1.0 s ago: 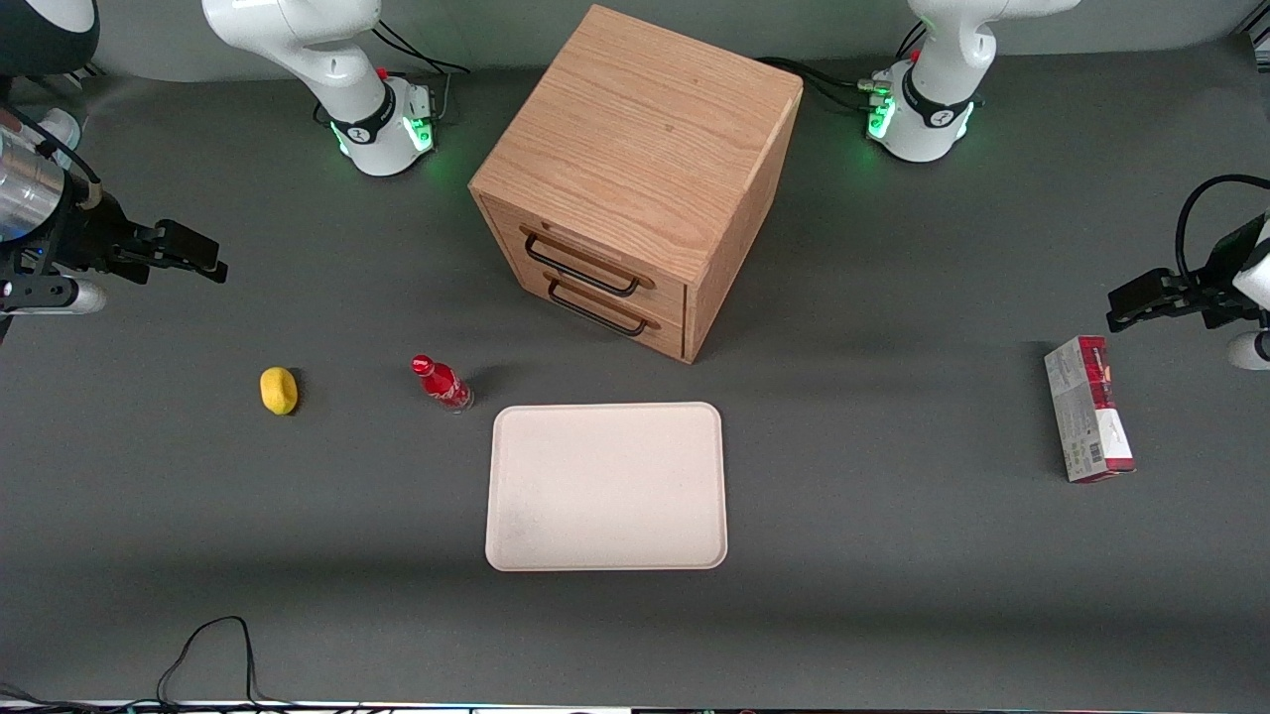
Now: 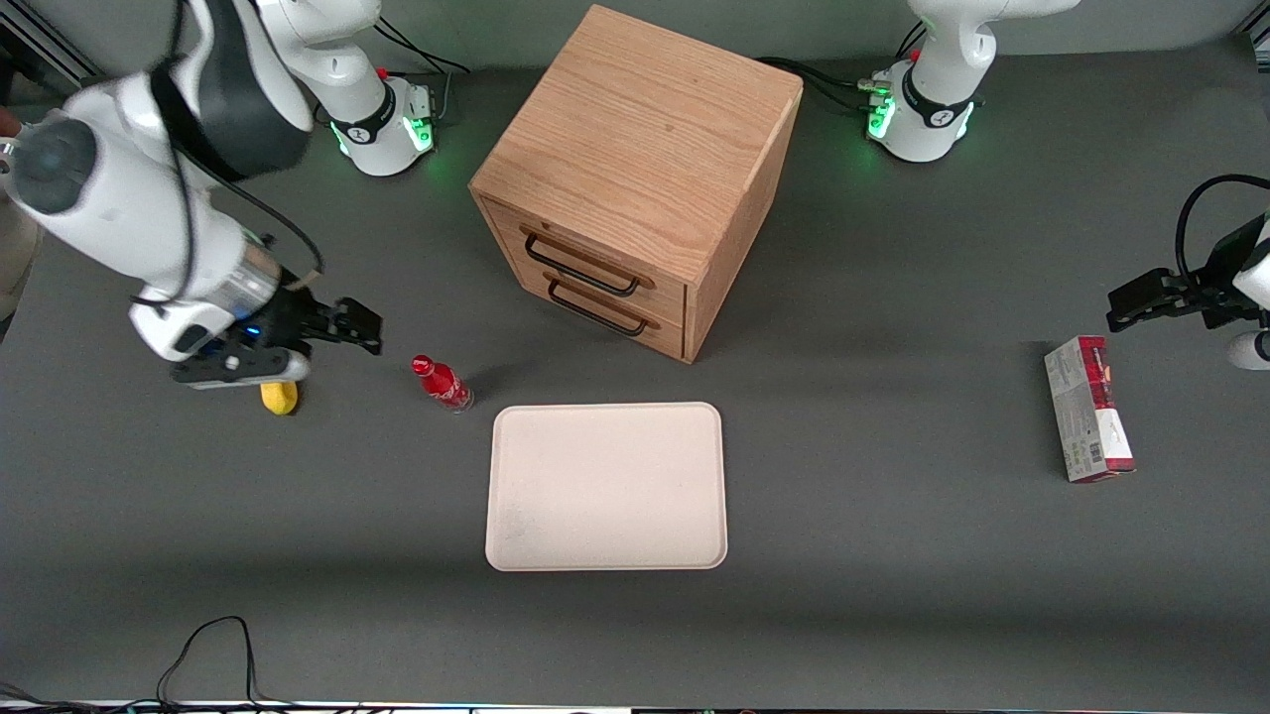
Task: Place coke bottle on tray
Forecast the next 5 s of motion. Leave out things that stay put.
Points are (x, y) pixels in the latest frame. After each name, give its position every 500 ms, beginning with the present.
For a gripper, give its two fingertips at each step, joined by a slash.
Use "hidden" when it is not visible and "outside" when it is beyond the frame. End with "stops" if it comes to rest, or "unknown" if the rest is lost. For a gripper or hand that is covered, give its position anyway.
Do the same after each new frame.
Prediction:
red coke bottle: (442, 383) (442, 383) (442, 383) (433, 383) (406, 383) (395, 409) (439, 476) (490, 518) (513, 532) stops
gripper: (313, 356)/(378, 350) (391, 378)/(447, 372) (405, 375)/(457, 369) (424, 374)/(443, 371) (399, 375)/(420, 373) (342, 387)/(367, 387) (411, 463)/(436, 462) (463, 517)/(487, 516) (492, 520)/(514, 518) (473, 525)/(515, 521) (444, 513)/(509, 507)

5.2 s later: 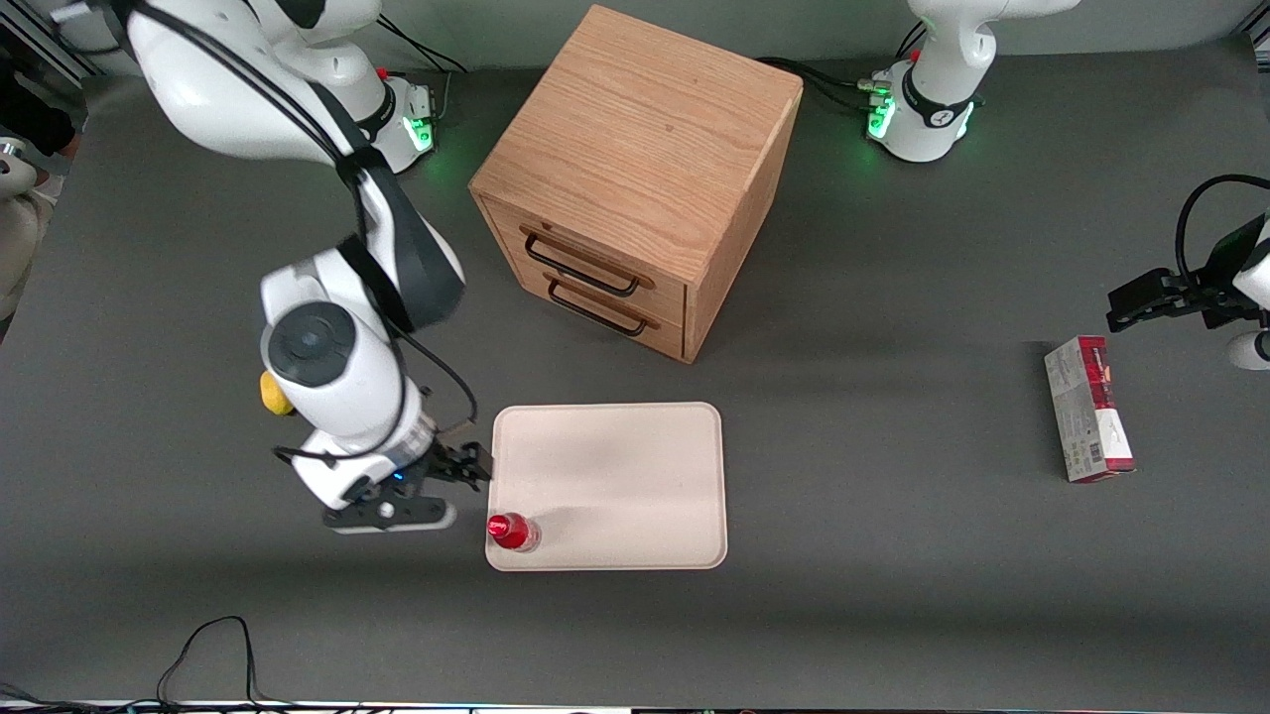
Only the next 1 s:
gripper: (409, 489)/(477, 486) (279, 382)/(349, 389) (199, 281)/(269, 287)

